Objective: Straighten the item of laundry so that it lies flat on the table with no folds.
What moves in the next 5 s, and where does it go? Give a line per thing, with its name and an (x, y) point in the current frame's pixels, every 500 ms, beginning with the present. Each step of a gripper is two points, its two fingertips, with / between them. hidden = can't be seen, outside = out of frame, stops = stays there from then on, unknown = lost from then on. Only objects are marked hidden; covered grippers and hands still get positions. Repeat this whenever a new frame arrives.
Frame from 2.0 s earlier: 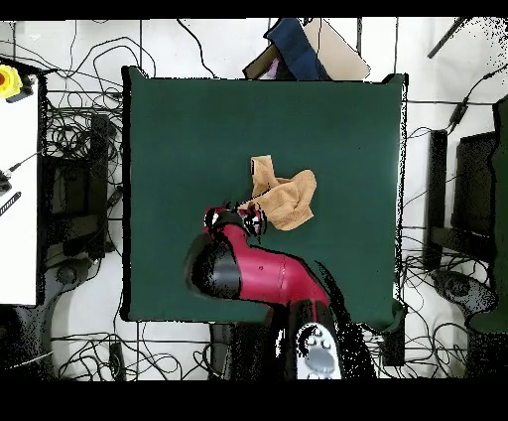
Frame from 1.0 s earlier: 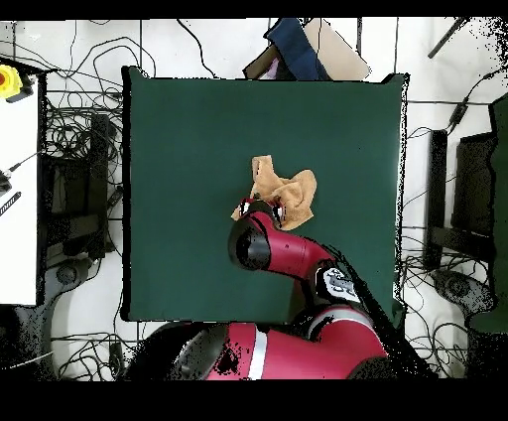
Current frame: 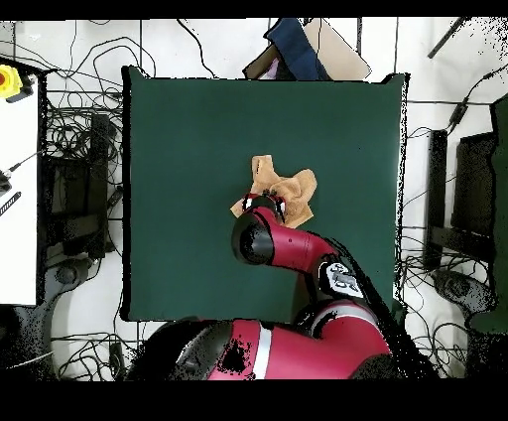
tan towel: (276, 198) (276, 198) (269, 203) (258, 221) (267, 246) (298, 262) (319, 258) (291, 250) (283, 252) (304, 258) (355, 265)
gripper: (267, 193)/(267, 193) (260, 199)/(260, 199) (249, 219)/(249, 219) (249, 246)/(249, 246) (275, 269)/(275, 269) (321, 277)/(321, 277) (325, 272)/(325, 272) (289, 257)/(289, 257) (280, 262)/(280, 262) (321, 280)/(321, 280) (377, 279)/(377, 279)

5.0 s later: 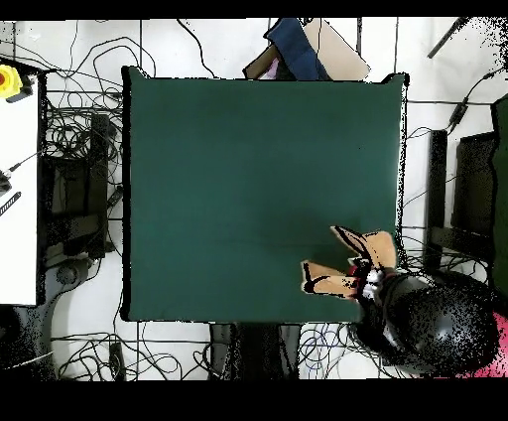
tan towel: (355, 265) (386, 248) (360, 214) (341, 213) (316, 222) (279, 228) (232, 233) stops
gripper: (381, 278)/(381, 278) (409, 260)/(409, 260) (379, 204)/(379, 204) (320, 209)/(320, 209) (271, 233)/(271, 233) (230, 239)/(230, 239) (171, 245)/(179, 243) (195, 236)/(212, 237) (238, 221)/(255, 224) (253, 219)/(268, 221) (245, 229)/(260, 230)

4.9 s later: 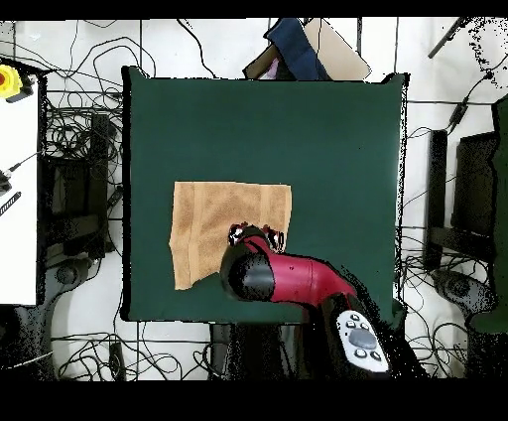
tan towel: (229, 232) (229, 232) (229, 232) (229, 232) (229, 232) (230, 233) (243, 245) (253, 251) stops
gripper: (247, 227)/(262, 228) (243, 235)/(257, 236) (255, 249)/(268, 250) (262, 264)/(275, 264) (261, 266)/(274, 265) (263, 267)/(276, 265) (281, 274)/(294, 273) (301, 277)/(314, 276) (304, 277)/(317, 275) (287, 271)/(302, 270) (258, 252)/(272, 250)

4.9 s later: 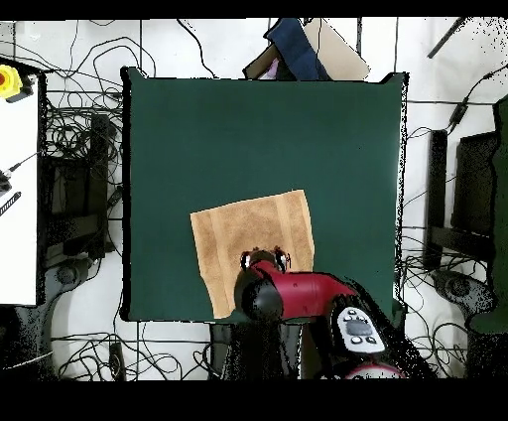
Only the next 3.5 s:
tan towel: (254, 252) (254, 252) (252, 252) (250, 252) (247, 251) (235, 245) (225, 239) (222, 238)
gripper: (258, 252)/(272, 250) (228, 243)/(241, 241) (220, 240)/(233, 239) (219, 238)/(232, 238) (217, 235)/(230, 237) (202, 219)/(215, 224) (194, 212)/(207, 218) (184, 212)/(196, 217)

